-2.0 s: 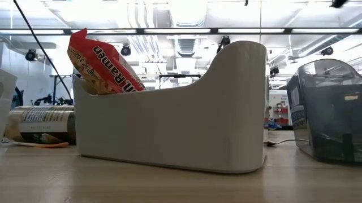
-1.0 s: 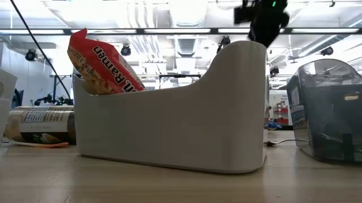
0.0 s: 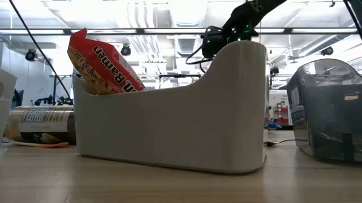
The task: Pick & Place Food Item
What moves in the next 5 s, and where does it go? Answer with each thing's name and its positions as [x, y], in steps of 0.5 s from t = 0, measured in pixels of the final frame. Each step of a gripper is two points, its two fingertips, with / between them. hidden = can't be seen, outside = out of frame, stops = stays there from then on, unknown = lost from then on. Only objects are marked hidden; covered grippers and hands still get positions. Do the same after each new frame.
blue ramen packet: [257, 123] [257, 123] [258, 123] [257, 122] [251, 110] [241, 76] [231, 42] [212, 34] [192, 33] [171, 31] [168, 48]
robot's right gripper: [242, 109]/[232, 106] [247, 118]/[236, 115] [250, 125]/[240, 121] [241, 121]/[241, 120] [231, 104]/[231, 104] [226, 64]/[226, 64] [221, 22]/[221, 22] outside outside outside outside

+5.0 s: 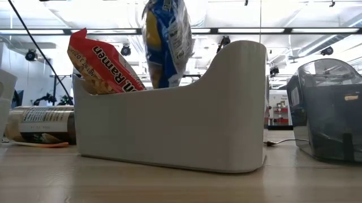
blue ramen packet: [168, 48] [181, 65] [179, 79] [175, 76] [172, 75] [169, 78] stops
robot's right gripper: outside [163, 15]/[163, 15] [152, 34]/[152, 34] [135, 27]/[135, 27] [125, 24]/[125, 24] [107, 10]/[122, 28] outside/[127, 0] outside/[163, 12] [230, 26]/[233, 37] [294, 59]/[309, 65] [320, 86]/[351, 89]

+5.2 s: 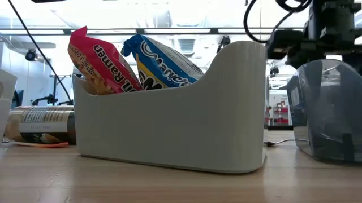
small shiny can: hidden hidden hidden hidden hidden [286, 71] [229, 1] [200, 1] [171, 2] [162, 2] [160, 3]
robot's left gripper: outside outside outside outside outside outside [100, 11]/outside [135, 14]/outside [146, 13]/outside [147, 17]/outside [147, 16]/outside
robot's right gripper: [316, 101]/[347, 104] [317, 126]/[348, 126] [314, 133]/[338, 135] [309, 128]/[331, 131] [306, 105]/[326, 111] [289, 73]/[301, 81] outside/[228, 1] outside/[204, 10] outside/[175, 7] outside/[164, 4] outside/[166, 8]

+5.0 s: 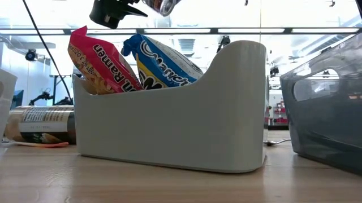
robot's left gripper: [147, 16]/outside [151, 7]/outside outside outside outside outside outside outside outside outside outside
robot's right gripper: outside/[166, 8] outside/[167, 8] outside/[168, 10] outside/[191, 17] [182, 1]/[195, 21] [195, 22]/[208, 37] [211, 46]/[222, 56] [213, 49]/[224, 58] stops

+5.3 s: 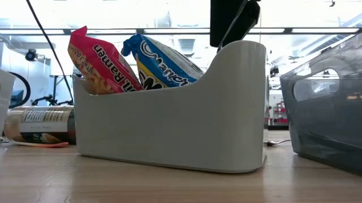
translucent gray bin: [340, 107] [340, 107] [340, 107] [340, 107] [340, 107] [340, 107] [340, 107] [341, 107] [344, 107] [348, 107] [348, 107]
robot's left gripper: outside outside outside outside outside [111, 10]/outside [120, 37]/[138, 18] [120, 38]/[138, 18] [119, 38]/[136, 18] [117, 40]/[134, 20] [118, 40]/[134, 20]
robot's right gripper: [217, 47]/[226, 57] [215, 46]/[227, 57] [198, 7]/[220, 31] [275, 55]/[271, 64] [297, 89]/[294, 99] [313, 116]/[295, 119] [321, 117]/[302, 119] [334, 138]/[311, 136] [343, 134]/[317, 135] [312, 120]/[305, 127] [306, 134]/[309, 137]

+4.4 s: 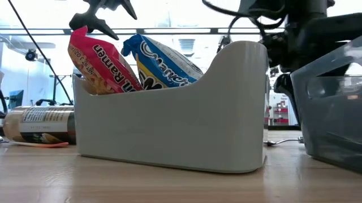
metal spoon with wooden handle: [294, 141] [294, 141] [294, 141] [292, 139] [290, 138] [284, 128] [286, 86] [319, 29] [351, 22] [356, 43] hidden
robot's left gripper: [118, 39]/[135, 20] [117, 40]/[134, 20] [118, 41]/[135, 22] [118, 41]/[134, 23] [116, 42]/[132, 24] [116, 42]/[132, 23] [116, 40]/[131, 20] [120, 33]/[132, 11] [119, 30]/[131, 7] [116, 27]/[127, 2] [116, 27]/[126, 2]
robot's right gripper: [317, 120]/[305, 125] [306, 131]/[308, 135] [307, 145]/[313, 145] [296, 144]/[302, 138] [288, 142]/[290, 141] [284, 140]/[284, 140] [273, 85]/[274, 86] [337, 15]/[336, 16] outside outside outside

